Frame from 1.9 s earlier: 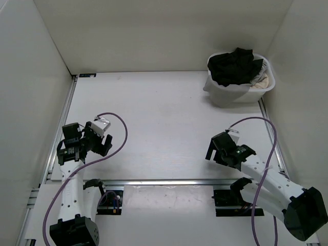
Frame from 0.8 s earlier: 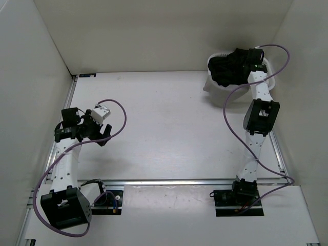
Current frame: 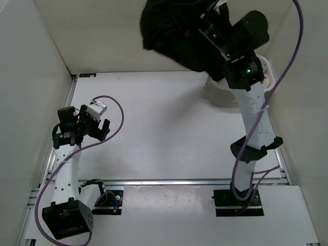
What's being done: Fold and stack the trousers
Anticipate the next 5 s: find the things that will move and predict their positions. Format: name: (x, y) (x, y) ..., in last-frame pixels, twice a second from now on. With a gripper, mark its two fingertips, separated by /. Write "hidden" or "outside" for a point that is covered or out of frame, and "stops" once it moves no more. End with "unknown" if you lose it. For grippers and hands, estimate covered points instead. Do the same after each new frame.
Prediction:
black trousers: (184, 36) (149, 116) (145, 142) (145, 142) (152, 137) (166, 136) (161, 143) (161, 143) (162, 144) (165, 145) (166, 147)
robot's left gripper: (96, 120)/(109, 129) (85, 108)/(101, 116) (108, 130)/(116, 143) (126, 162)/(130, 174) (129, 165)/(129, 165) (109, 129)/(109, 129) (97, 100)/(104, 104) (96, 154)/(104, 165) (99, 152)/(99, 152) (79, 128)/(92, 140) (106, 149)/(113, 161)
robot's right gripper: (169, 1)/(170, 1) (177, 36)/(177, 36) (201, 127)/(216, 132) (198, 126)/(211, 131) (212, 124)/(212, 124) (237, 113)/(237, 113) (228, 111)/(228, 111) (230, 118)/(230, 118) (232, 117)/(232, 117) (238, 122)/(238, 122) (231, 126)/(231, 126)

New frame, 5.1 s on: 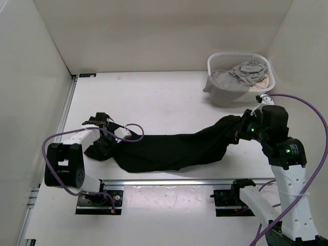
black trousers: (166, 147) (160, 134) (149, 113) (145, 114) (143, 113) (144, 114) (154, 118) (163, 121) (170, 127) (170, 129) (171, 130)
robot's left gripper: (109, 153)/(110, 154) (82, 125)/(82, 125) (86, 96)/(90, 100) (76, 100)/(89, 106) (61, 88)/(79, 96) (114, 89)/(118, 93) (114, 126)/(118, 130) (113, 130)/(118, 137) (123, 132)/(128, 145) (112, 114)/(121, 126) (110, 121)/(110, 121)
robot's right gripper: (231, 126)/(231, 126) (237, 119)/(237, 119) (212, 98)/(216, 99) (208, 104)/(219, 110) (191, 123)/(199, 127) (191, 118)/(202, 121) (187, 120)/(197, 125) (201, 118)/(201, 118) (216, 122)/(216, 122) (217, 127)/(217, 127) (217, 128)/(217, 128)

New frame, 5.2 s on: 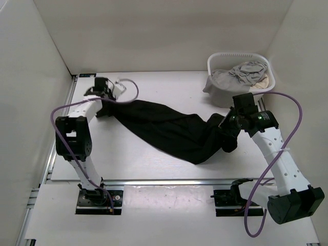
black trousers: (171, 131) (166, 128) (166, 128) (165, 129) (164, 131) (163, 134) (163, 134) (163, 135) (163, 134) (163, 138) (163, 143)
robot's left gripper: (106, 107)/(106, 107) (104, 79)/(115, 85) (86, 113)/(98, 120) (94, 119)/(94, 119) (52, 117)/(52, 117) (57, 134)/(59, 134) (50, 141)/(61, 142) (56, 158)/(67, 156) (64, 153)/(64, 153) (57, 137)/(57, 137) (64, 168)/(64, 168)
robot's right gripper: (217, 130)/(217, 130) (217, 135)/(217, 135) (215, 136)/(215, 136) (218, 136)/(218, 136) (243, 135)/(243, 135) (235, 152)/(235, 152) (237, 151)/(237, 151) (239, 151)/(239, 151) (240, 152)/(240, 152) (248, 130)/(248, 130) (241, 160)/(250, 174)

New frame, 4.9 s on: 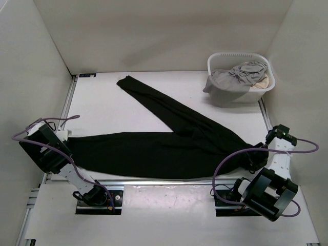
black trousers: (163, 142) (161, 145) (161, 147) (161, 147) (160, 148) (160, 148) (160, 148) (159, 149) (157, 151) stops
robot's left gripper: (65, 165)/(65, 165) (60, 170)/(60, 170) (56, 170)/(57, 170) (54, 168)/(55, 168) (49, 167)/(57, 167) (45, 130)/(57, 133) (128, 90)/(136, 97) (141, 104)/(147, 109) (123, 128)/(131, 134) (97, 103)/(107, 108) (92, 106)/(100, 110)
robot's right gripper: (241, 161)/(246, 169) (245, 163)/(250, 172) (250, 150)/(256, 167) (240, 171)/(240, 172) (251, 159)/(255, 178) (261, 137)/(270, 155) (246, 134)/(259, 148) (242, 133)/(254, 147) (238, 131)/(252, 142) (238, 135)/(252, 146) (236, 139)/(250, 151)

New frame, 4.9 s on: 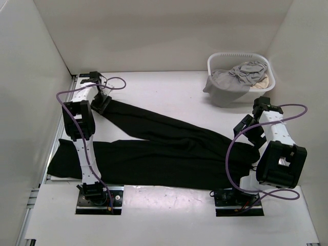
robot's left gripper: (92, 109)/(101, 114) (97, 108)/(104, 111) (101, 109)/(101, 109) (100, 105)/(100, 105) (85, 92)/(85, 92) (81, 92)/(81, 92) (87, 108)/(87, 108) (87, 108)/(87, 108) (77, 98)/(77, 98) (75, 133)/(75, 133) (75, 134)/(75, 134)
robot's right gripper: (237, 137)/(251, 149) (236, 139)/(250, 151) (237, 140)/(251, 152) (245, 146)/(247, 148) (252, 129)/(252, 129) (248, 119)/(255, 125) (245, 136)/(254, 148) (249, 140)/(251, 142) (259, 130)/(260, 130) (253, 130)/(262, 142) (252, 125)/(258, 135)

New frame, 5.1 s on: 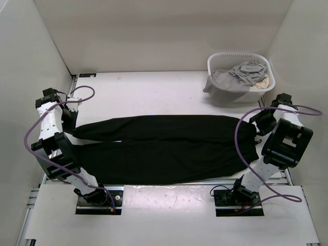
black trousers: (158, 151) (157, 151) (158, 155) (159, 158) (159, 160) (158, 160) (156, 160) (156, 160) (162, 152) (165, 136) (165, 135)
robot's left gripper: (75, 134)/(75, 134) (68, 124)/(68, 124) (53, 135)/(53, 135) (52, 162)/(52, 162) (56, 179)/(56, 179) (53, 185)/(53, 185) (42, 186)/(53, 189) (44, 155)/(54, 158) (73, 162)/(79, 164) (82, 135)/(87, 137) (82, 136)/(88, 139)
robot's right gripper: (249, 125)/(255, 134) (254, 132)/(254, 132) (260, 145)/(260, 145) (253, 157)/(253, 157) (257, 155)/(257, 155) (254, 164)/(254, 164) (257, 154)/(266, 167) (231, 140)/(239, 146) (229, 150)/(235, 156) (235, 117)/(247, 127) (241, 134)/(251, 148)

